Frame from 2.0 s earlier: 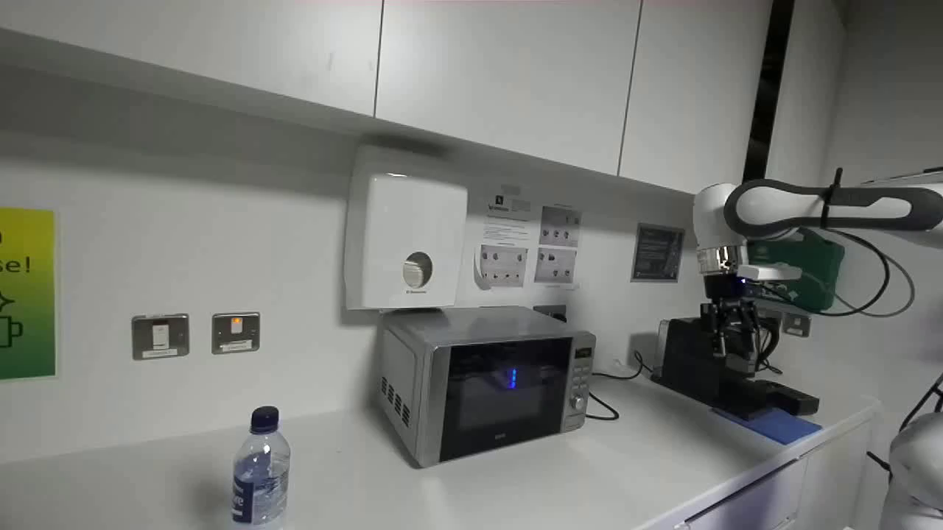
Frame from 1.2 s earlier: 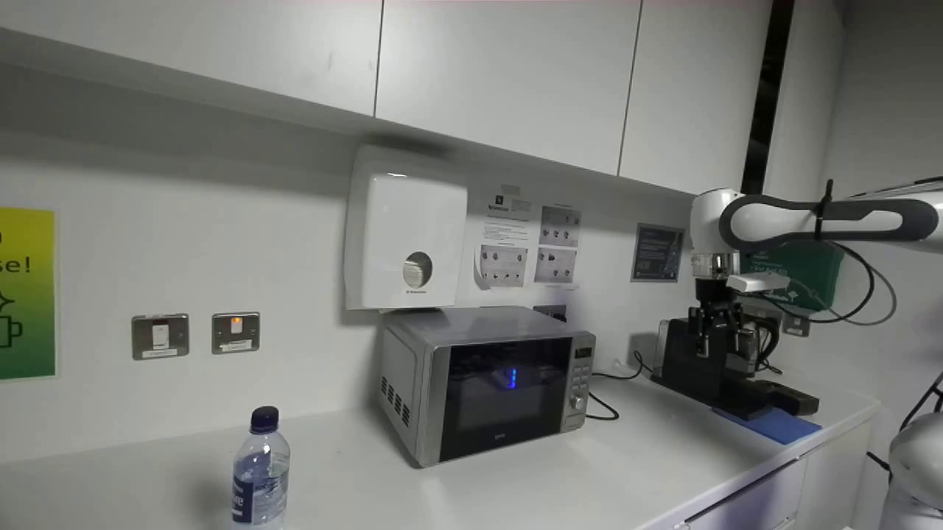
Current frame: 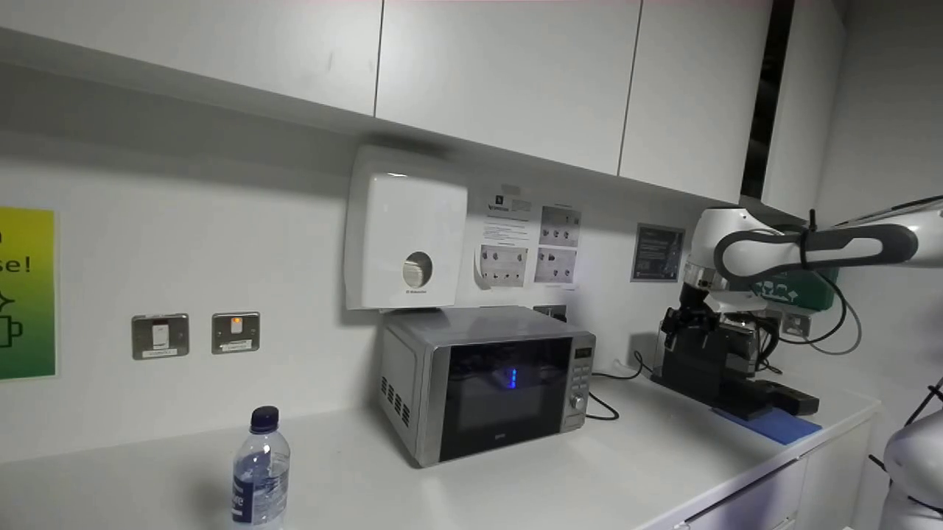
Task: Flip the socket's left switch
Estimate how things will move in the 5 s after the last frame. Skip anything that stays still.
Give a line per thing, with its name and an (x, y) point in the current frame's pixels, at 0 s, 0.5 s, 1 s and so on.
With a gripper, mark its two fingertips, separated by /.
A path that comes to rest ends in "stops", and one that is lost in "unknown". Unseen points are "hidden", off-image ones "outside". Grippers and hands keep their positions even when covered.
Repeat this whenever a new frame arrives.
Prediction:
gripper: (697, 346)/(670, 348) (697, 346)/(670, 349) (689, 343)/(662, 345) (673, 348)/(646, 348) (662, 350)/(636, 349) (659, 349)/(631, 345) (652, 342)/(623, 336) (643, 332)/(615, 323) (631, 328)/(605, 317) (615, 330)/(590, 318) (600, 324)/(576, 312)

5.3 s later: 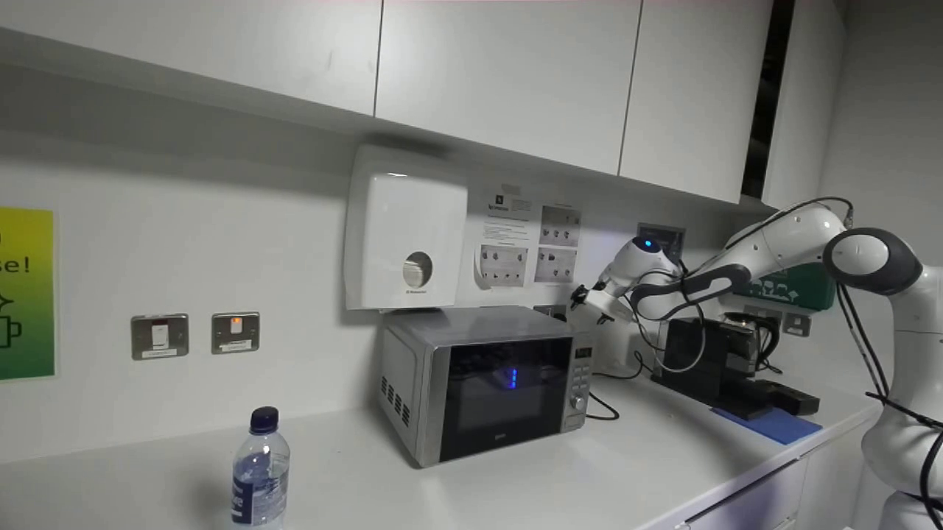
gripper: (597, 322)/(573, 309) (597, 323)/(573, 310) (598, 325)/(575, 310) (591, 326)/(575, 313) (575, 322)/(571, 319) (567, 318)/(567, 318) (561, 315)/(561, 315) (557, 314)/(556, 314) stops

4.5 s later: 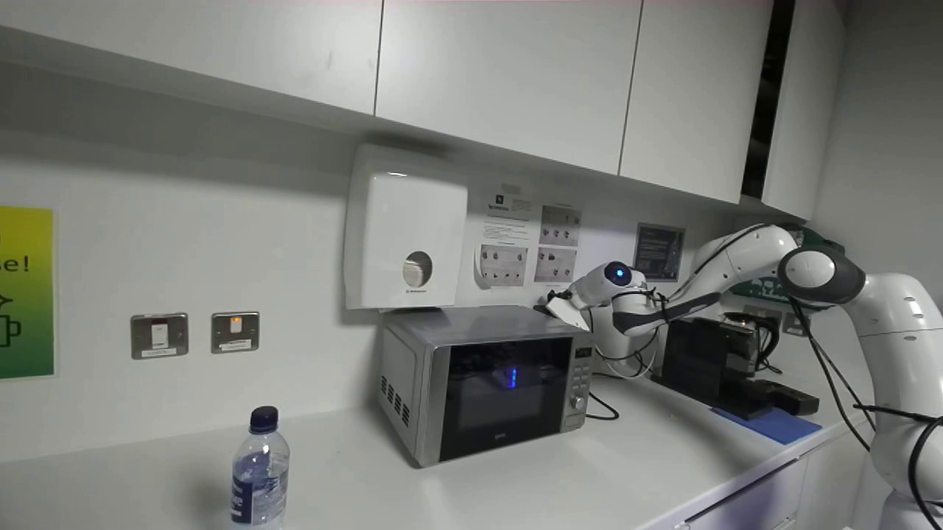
gripper: (550, 314)/(550, 314) (550, 314)/(550, 314) (550, 314)/(549, 314) (548, 311)/(548, 311) (546, 313)/(546, 313) (547, 326)/(547, 325) (561, 324)/(560, 324) (580, 319)/(580, 319) (590, 321)/(590, 321) (602, 327)/(602, 327) (631, 324)/(631, 324)

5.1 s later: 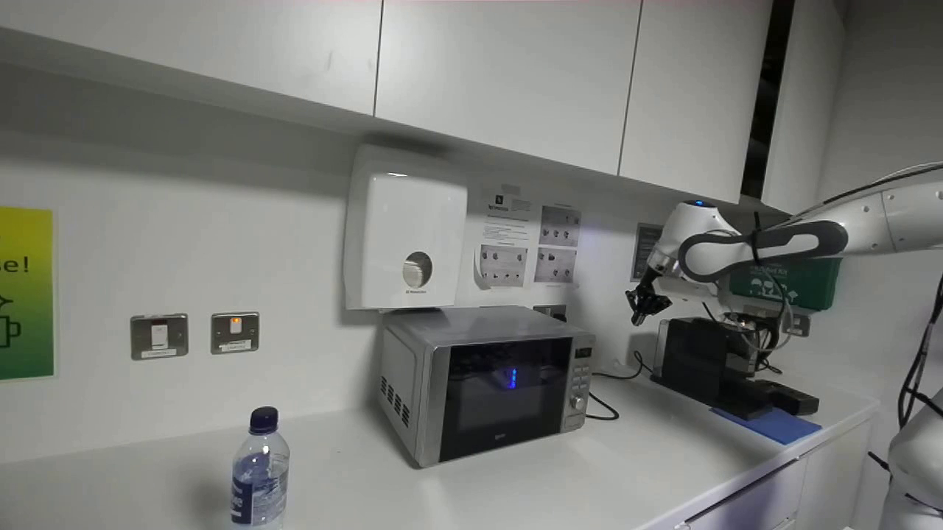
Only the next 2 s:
gripper: (635, 324)/(634, 323) (657, 326)/(657, 326) (662, 321)/(662, 321) (667, 315)/(661, 315) (668, 310)/(653, 304)

